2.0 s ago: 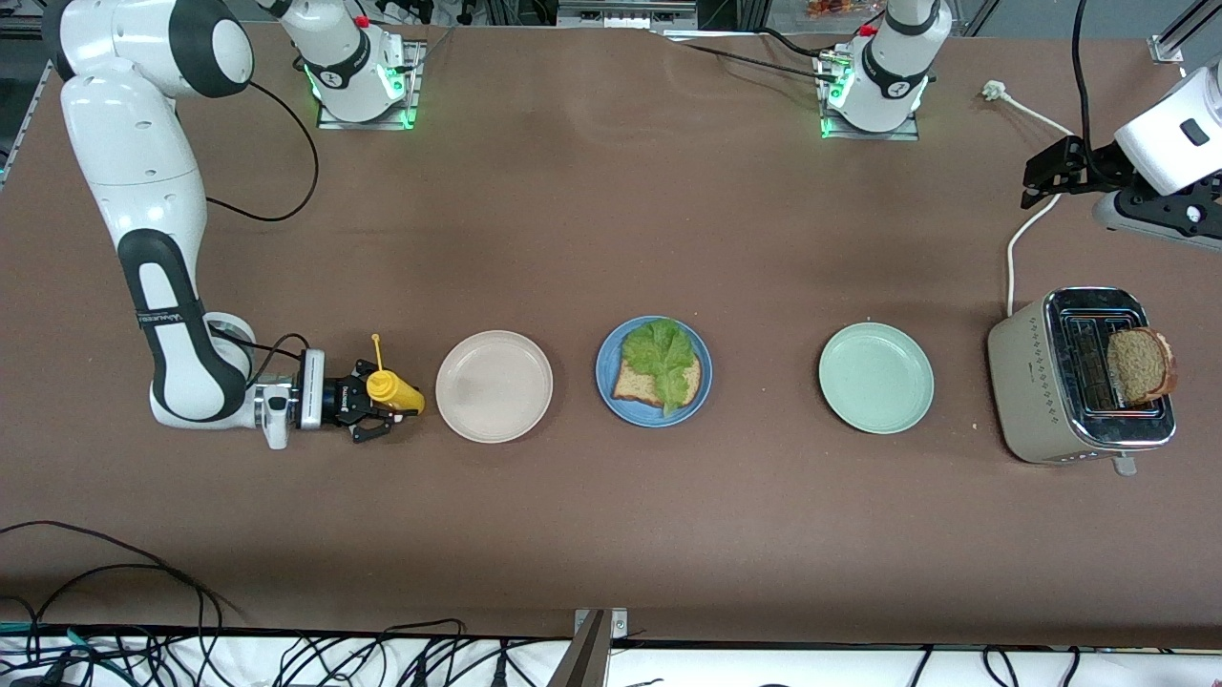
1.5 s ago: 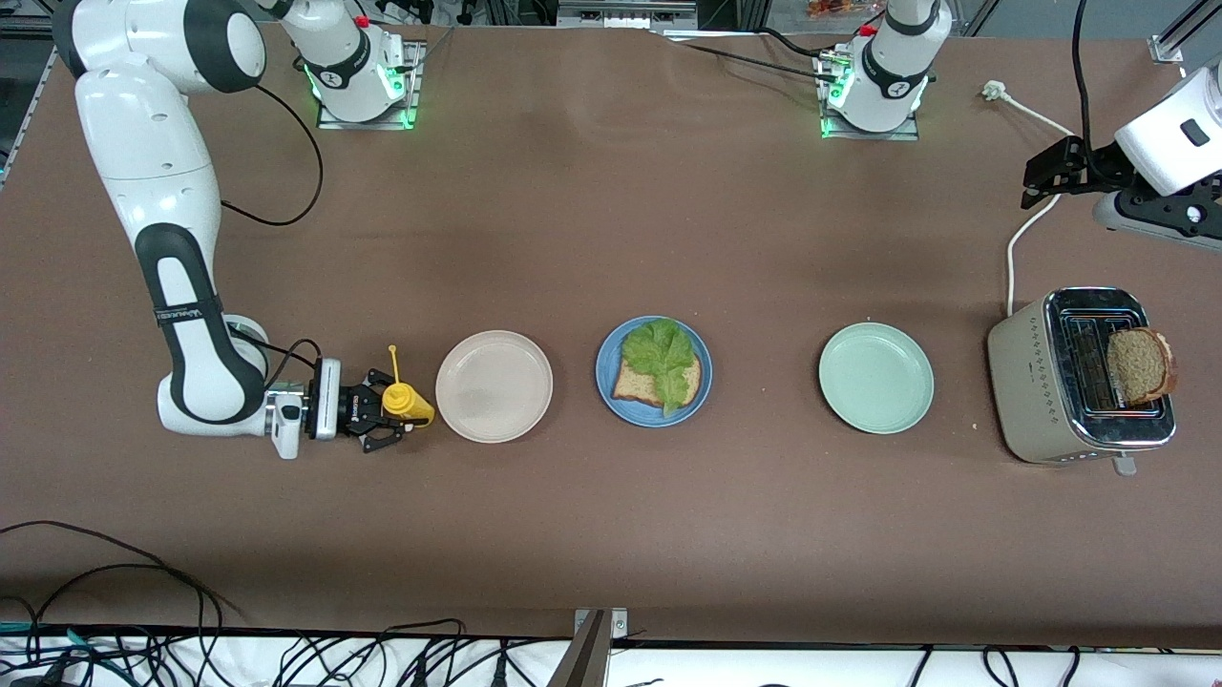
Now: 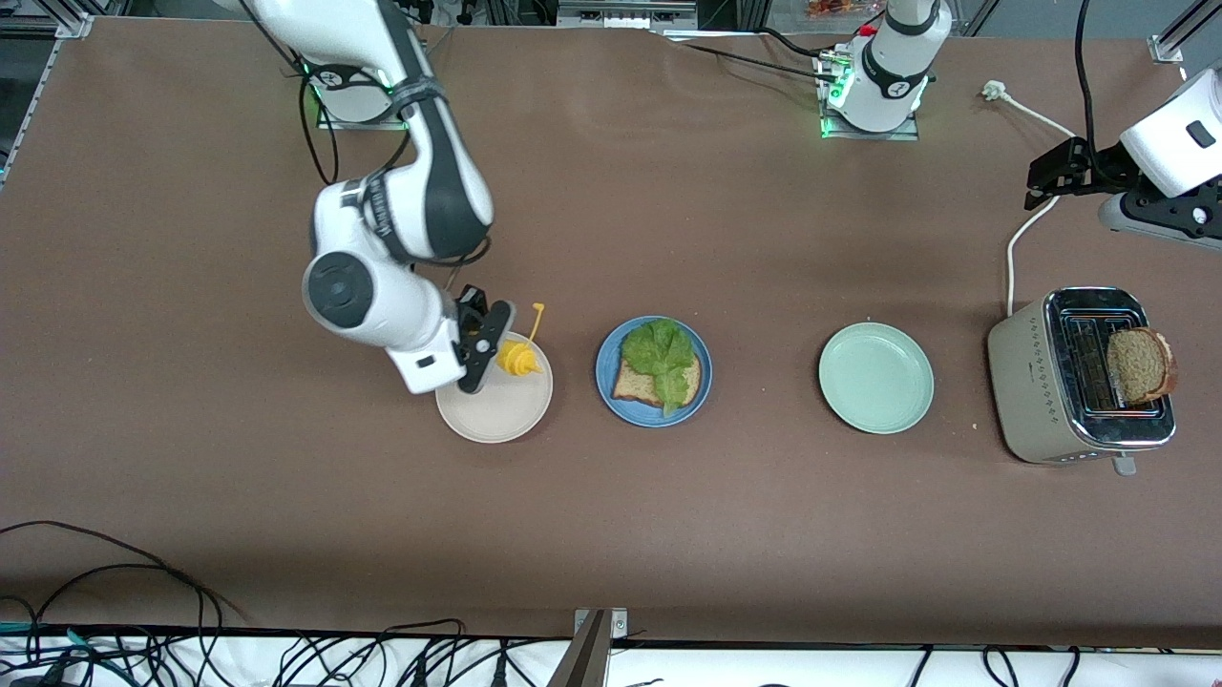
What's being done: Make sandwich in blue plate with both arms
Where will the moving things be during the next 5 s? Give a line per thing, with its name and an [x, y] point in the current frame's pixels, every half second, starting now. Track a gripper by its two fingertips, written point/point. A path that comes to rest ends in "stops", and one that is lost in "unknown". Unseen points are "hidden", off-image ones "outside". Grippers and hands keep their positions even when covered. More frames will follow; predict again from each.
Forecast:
yellow mustard bottle: [517, 357] [535, 337] [552, 318] [558, 313] [558, 319] [541, 327] [501, 341] [454, 353] [373, 366] [365, 370] [377, 370]
robot's left gripper: [1031, 202]/[1111, 221] [1031, 202]/[1111, 221] [1033, 202]/[1112, 221] [1036, 203]/[1115, 221] [1036, 203]/[1116, 221] [1036, 203]/[1116, 221] [1036, 203]/[1116, 222] [1036, 203]/[1116, 222] [1036, 204]/[1115, 222] [1043, 211]/[1121, 228] [1063, 237]/[1141, 253]
robot's right gripper: [475, 345]/[479, 336] [510, 313]/[514, 305] [529, 302]/[532, 295] [519, 317]/[521, 310] [521, 318]/[523, 312] [530, 328]/[533, 321] [492, 342]/[496, 332] [435, 354]/[436, 344] [378, 373]/[377, 363] [382, 380]/[380, 371] [399, 381]/[397, 372]

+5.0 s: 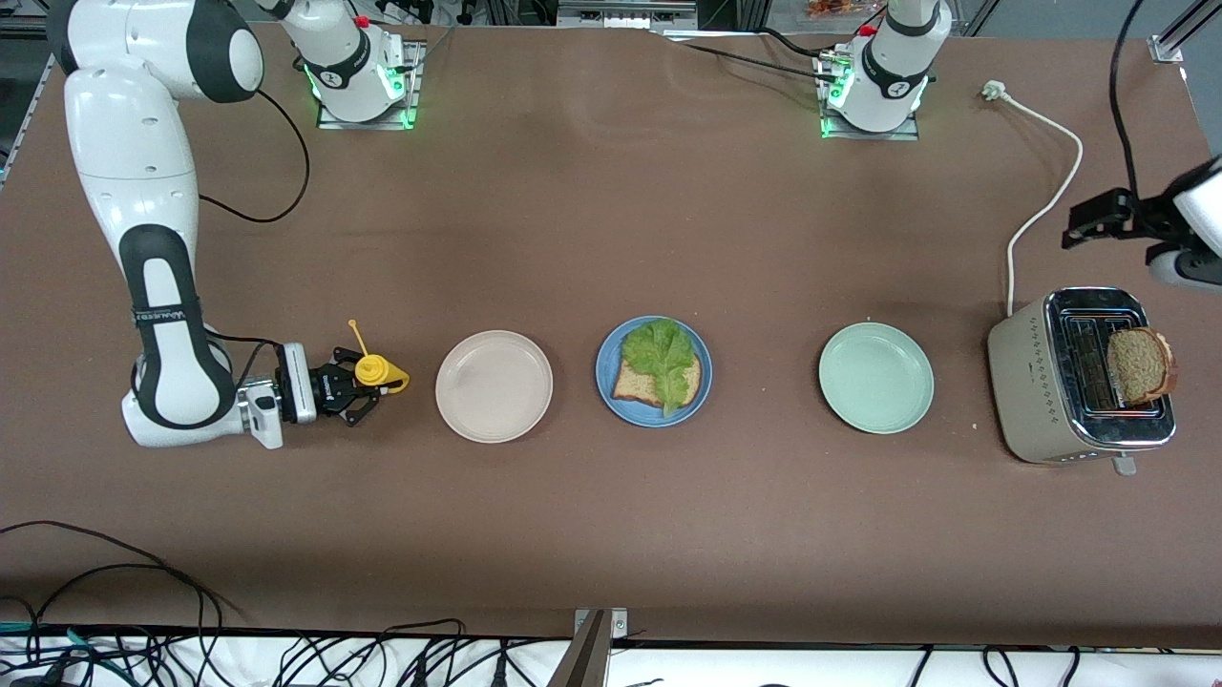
brown bread slice: [1136, 365] [1136, 365] [1136, 365] [1138, 364] [1141, 363] [1145, 361] [1148, 351] [1100, 316] [943, 297] [780, 295] [687, 309]
robot's left gripper: [1069, 241]/[1147, 257] [1131, 302]/[1207, 316] [1172, 337]/outside [1148, 355]/[1202, 362] [1143, 360]/[1165, 363] [1150, 362]/[1158, 363] [1182, 340]/[1187, 341] [1145, 301]/[1152, 304] [975, 284]/[980, 289] [799, 286]/[802, 290] [713, 309]/[715, 312]
robot's right gripper: [400, 381]/[399, 373] [407, 391]/[402, 367] [373, 411]/[366, 363] [306, 411]/[300, 361] [238, 402]/[242, 346] [204, 382]/[231, 328] [208, 351]/[254, 308] [208, 302]/[268, 272] [201, 261]/[270, 239] [165, 261]/[241, 242] [148, 257]/[226, 245]

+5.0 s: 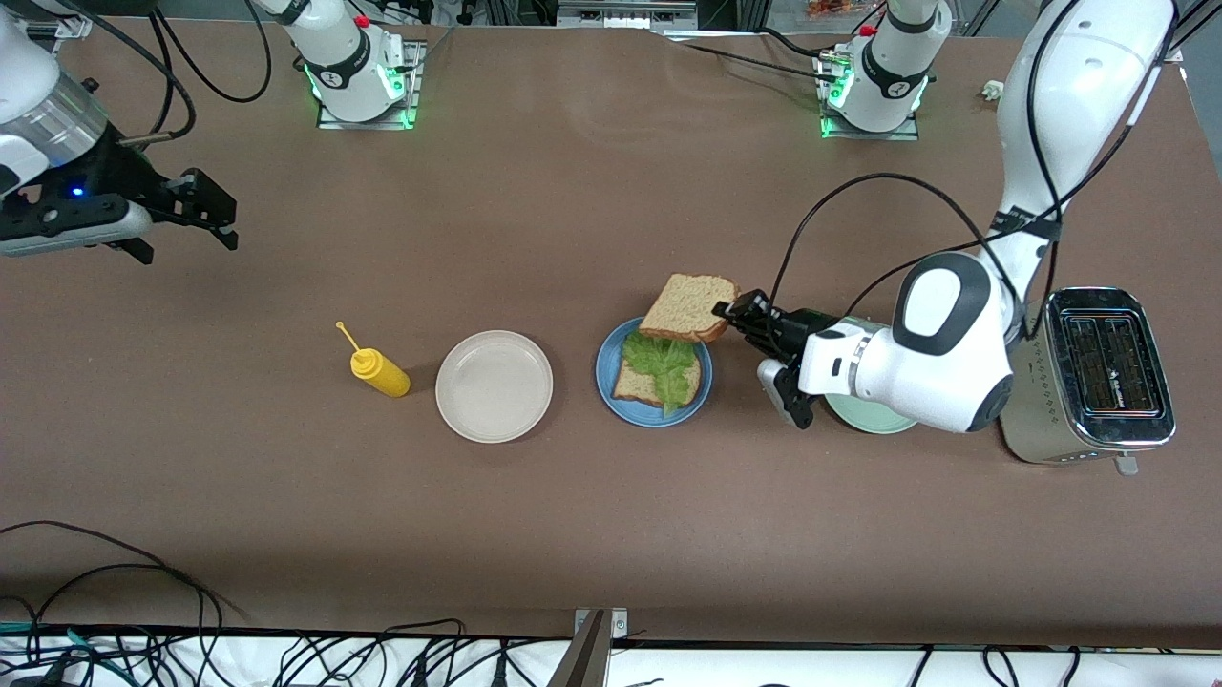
brown bread slice: [689, 307] [668, 329] [652, 345] [649, 352] stops
robot's left gripper: [717, 306]/[719, 310] [690, 332]/[691, 335] [681, 349]/[682, 352] [677, 351]/[680, 360] [707, 359]/[720, 392] [788, 372]/[810, 419] [880, 318]/[927, 367] [936, 230]/[1006, 267] [969, 248]/[1048, 273] [999, 221]/[1083, 242] [998, 207]/[1080, 223]
robot's right gripper: [151, 258]/[229, 245] [107, 254]/[185, 247] [77, 248]/[155, 245] [48, 244]/[127, 244] [34, 246]/[114, 247] [43, 238]/[121, 240] [27, 226]/[107, 229] stops

